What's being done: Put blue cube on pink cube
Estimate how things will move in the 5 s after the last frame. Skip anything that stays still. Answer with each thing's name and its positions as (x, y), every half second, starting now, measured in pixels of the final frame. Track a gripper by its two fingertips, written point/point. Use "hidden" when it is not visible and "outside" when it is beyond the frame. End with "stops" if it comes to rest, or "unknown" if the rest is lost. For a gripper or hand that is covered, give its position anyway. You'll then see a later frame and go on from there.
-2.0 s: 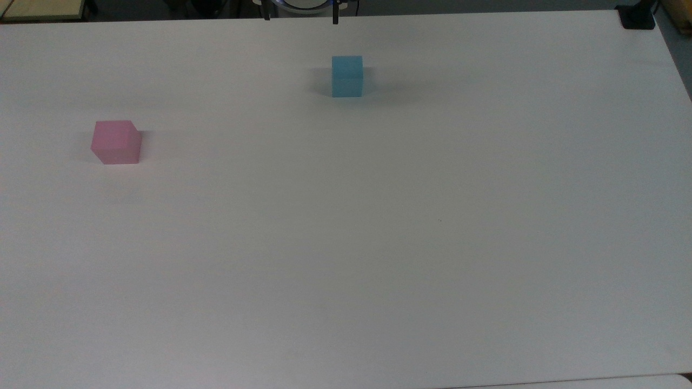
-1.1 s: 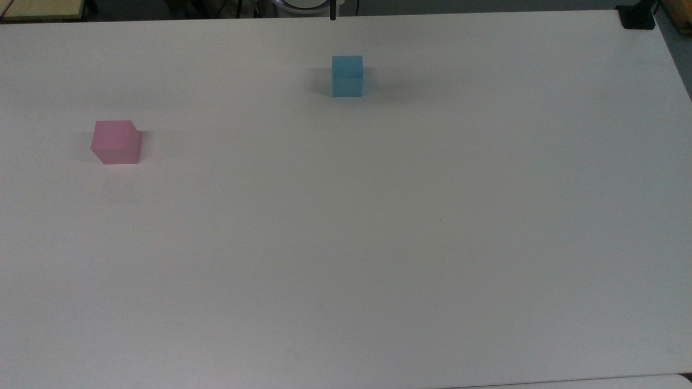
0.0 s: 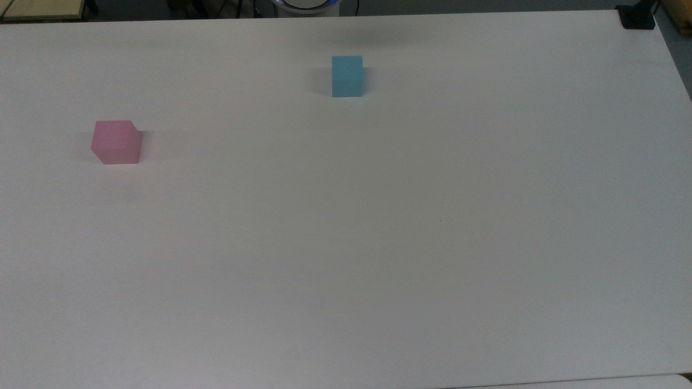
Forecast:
blue cube: (347, 77) (347, 77) (347, 77) (347, 77) (347, 77) (347, 77) (350, 71) (351, 50) (347, 0) (262, 9) (153, 21)
black robot gripper: outside (307, 13)/(362, 9) (315, 45)/(364, 40) (320, 62)/(367, 59) (325, 70)/(371, 67) (328, 77)/(369, 73) (333, 73)/(367, 69) (332, 51)/(371, 46) (324, 0)/(371, 0) (236, 3)/(285, 2) (125, 14)/(175, 19)

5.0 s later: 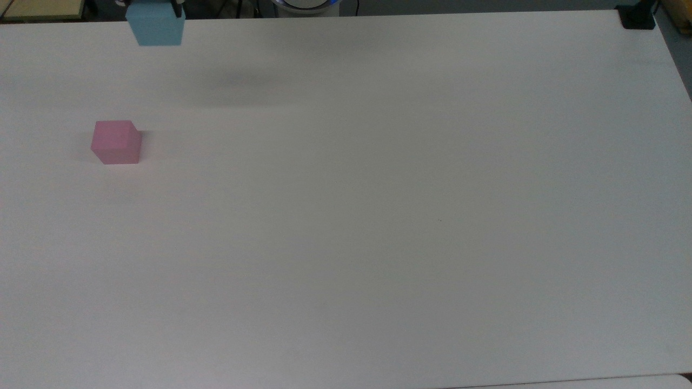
blue cube: (157, 19) (91, 58) (81, 90) (96, 113) (97, 117) (96, 123) (98, 125) (101, 126) stops
black robot gripper: (129, 12)/(178, 16) (67, 50)/(113, 60) (58, 80)/(102, 92) (75, 108)/(115, 113) (75, 113)/(116, 117) (74, 118)/(114, 122) (77, 120)/(117, 123) (77, 123)/(121, 123) (67, 120)/(122, 117) (73, 103)/(132, 106) (151, 71)/(214, 77)

